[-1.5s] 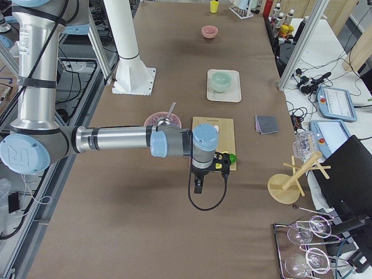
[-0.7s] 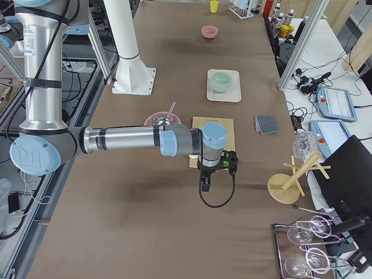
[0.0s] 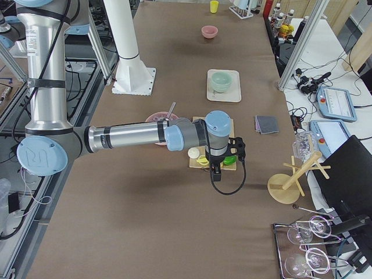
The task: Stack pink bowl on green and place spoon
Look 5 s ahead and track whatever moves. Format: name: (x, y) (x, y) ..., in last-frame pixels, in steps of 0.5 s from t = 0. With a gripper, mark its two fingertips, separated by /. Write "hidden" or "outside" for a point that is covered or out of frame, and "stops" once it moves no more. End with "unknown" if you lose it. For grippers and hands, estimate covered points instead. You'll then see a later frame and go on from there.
small pink bowl: (210, 31) (210, 31) (210, 31) (210, 31) (210, 31) (210, 32) (211, 32) (216, 35) (222, 47) (224, 60) (223, 70)
robot's left gripper: outside outside outside (212, 3)/(210, 8) (210, 16)/(208, 20) (208, 25)/(206, 29) (208, 29)/(208, 29) (216, 29)/(216, 29) (222, 40)/(222, 41) (218, 60)/(218, 60) (220, 68)/(220, 68)
robot's right gripper: (213, 160)/(215, 179) (212, 162)/(215, 181) (211, 162)/(214, 181) (207, 159)/(210, 177) (208, 156)/(210, 173) stops

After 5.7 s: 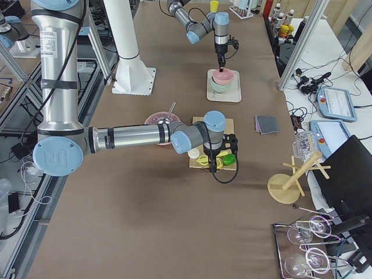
robot's left gripper: (218, 72)/(218, 72) (218, 72)/(218, 72) (218, 72)/(218, 72) (217, 73)/(217, 73) (216, 73)/(216, 74) (216, 73)/(217, 74) (219, 57)/(221, 61) (224, 28)/(223, 32) (222, 9)/(218, 12) (220, 6)/(217, 9) (220, 6)/(216, 9)
robot's right gripper: (210, 154)/(212, 170) (210, 154)/(212, 170) (210, 154)/(212, 170) (210, 154)/(212, 170) (209, 154)/(212, 171) (210, 154)/(212, 171) (211, 152)/(214, 168) (218, 137)/(222, 153) (221, 126)/(230, 137) (215, 132)/(229, 138) (206, 138)/(219, 144)

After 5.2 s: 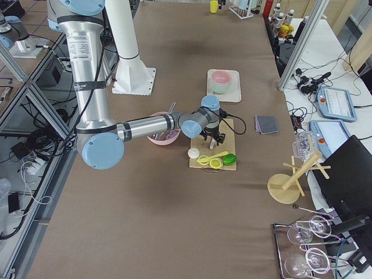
white spoon: (214, 136) (214, 136) (214, 136) (217, 125) (220, 101) (219, 78) (218, 78) stops
robot's left gripper: (220, 6)/(216, 9) (220, 6)/(216, 10) (219, 6)/(216, 10) (219, 6)/(216, 10) (219, 6)/(216, 10) (219, 6)/(216, 10) (219, 6)/(216, 10) (219, 6)/(216, 10) (219, 6)/(216, 10) (217, 6)/(214, 10) outside/(212, 1)
robot's right gripper: (206, 140)/(218, 145) (209, 141)/(215, 144) (211, 142)/(214, 143) (212, 132)/(214, 133) (214, 102)/(216, 104) (213, 79)/(214, 81) (214, 74)/(215, 76) (213, 77)/(214, 79) (214, 77)/(215, 81) (218, 78)/(222, 86) (237, 97)/(240, 108)

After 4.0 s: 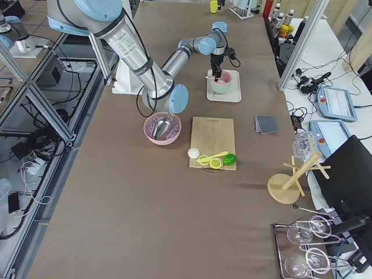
robot's left gripper: (219, 6)/(216, 10) (216, 6)/(214, 10) outside/(211, 0) outside outside outside stops
robot's right gripper: (214, 77)/(216, 81) (219, 79)/(223, 88) (238, 99)/(241, 110) (247, 128)/(249, 143) (234, 162)/(236, 181) (209, 183)/(210, 204) (203, 182)/(202, 203) stops

